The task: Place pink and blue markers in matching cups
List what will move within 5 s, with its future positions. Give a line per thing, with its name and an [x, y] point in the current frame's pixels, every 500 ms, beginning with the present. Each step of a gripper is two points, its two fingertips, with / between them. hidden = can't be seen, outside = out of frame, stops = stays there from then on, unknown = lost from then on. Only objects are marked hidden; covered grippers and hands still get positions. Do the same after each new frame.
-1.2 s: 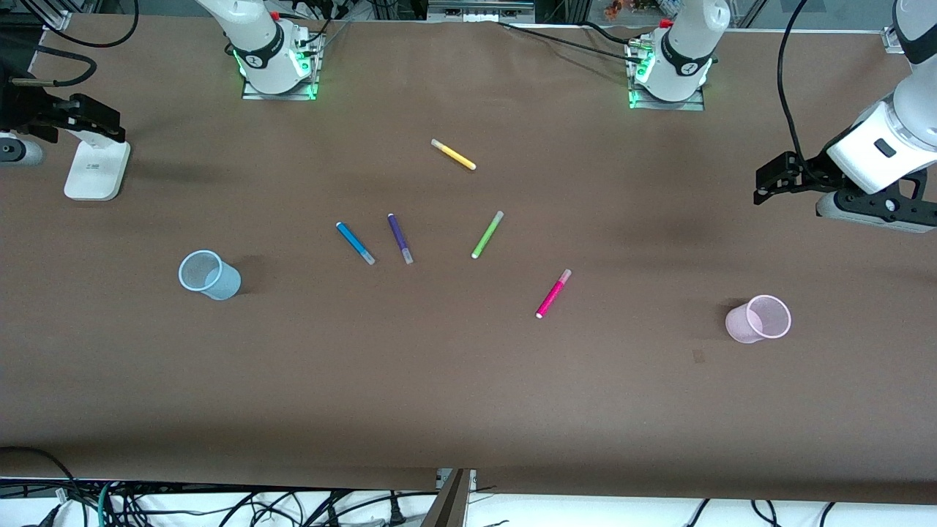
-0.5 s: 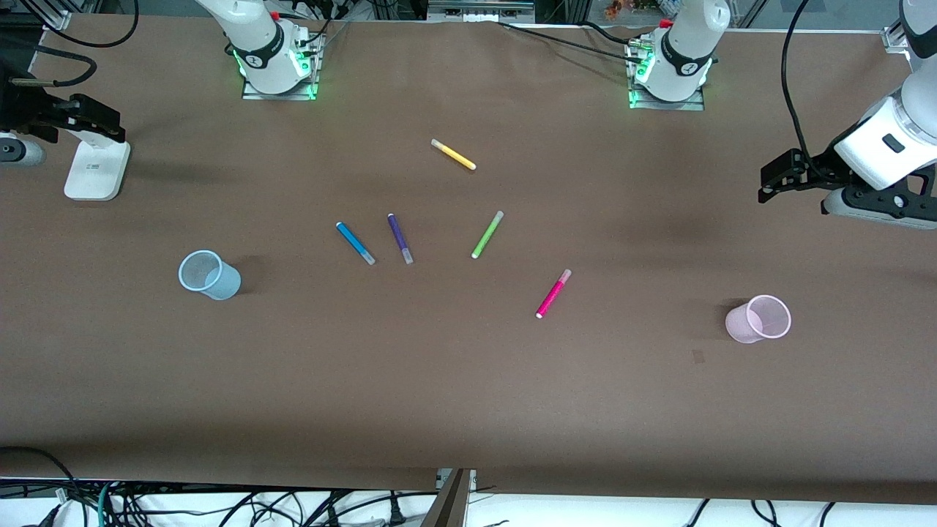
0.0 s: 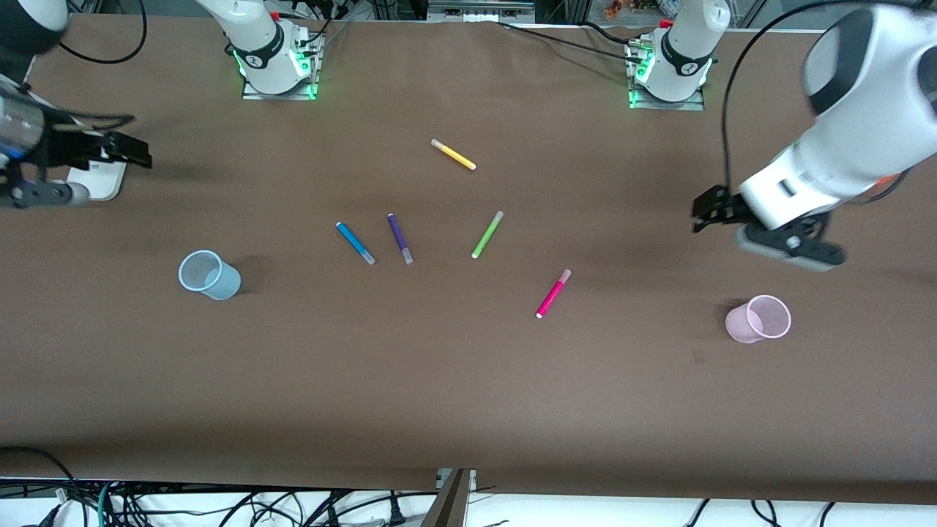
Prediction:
blue marker: [354, 243] [354, 243] [354, 243] [354, 243] hidden hidden hidden hidden hidden [224, 255] [201, 257]
pink marker: [553, 294] [553, 294] [553, 294] [553, 294] [575, 295] [649, 297] [724, 298] hidden hidden hidden hidden
robot's left gripper: [695, 228]/[748, 244] [594, 271]/[634, 289] [554, 271]/[590, 287] [546, 272]/[578, 285] [558, 278]/[566, 281] [585, 272]/[592, 275] [719, 251]/[727, 255] [821, 272]/[829, 279] [829, 287]/[835, 295] [825, 291]/[831, 298] [808, 284]/[826, 308]
robot's right gripper: [90, 165]/[148, 163] [194, 237]/[241, 229] [279, 268]/[319, 252] [330, 275]/[365, 256] [343, 273]/[376, 254] [351, 267]/[375, 253] [356, 264]/[377, 251] [364, 263]/[369, 259] [298, 278]/[302, 272] [244, 260]/[245, 252] [210, 259]/[210, 251]

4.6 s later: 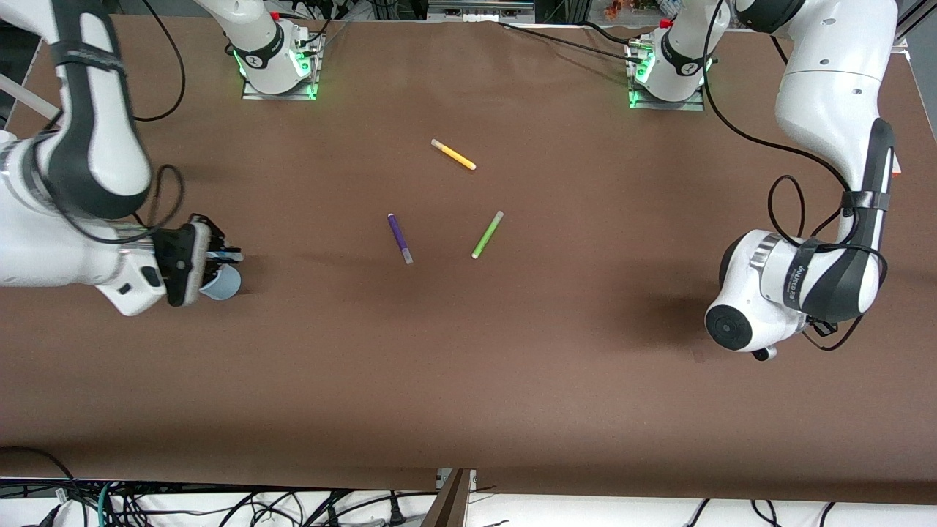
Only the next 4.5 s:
blue marker: [224, 255] [198, 258] [198, 265] [201, 270] [206, 275] stops
robot's left gripper: [823, 291]/[829, 298] [807, 281]/[829, 309] [765, 269]/[812, 300] [721, 246]/[778, 260] [726, 215]/[784, 226] [745, 204]/[803, 213] [755, 198]/[813, 206] [756, 191]/[814, 201] stops
robot's right gripper: [235, 260]/[236, 251] [210, 260]/[209, 252] [204, 264]/[203, 256] [208, 265]/[206, 258] [208, 275]/[204, 253] [182, 288]/[182, 243] [160, 279]/[178, 242] [171, 245]/[218, 231] [137, 190]/[192, 195] [72, 130]/[135, 138]

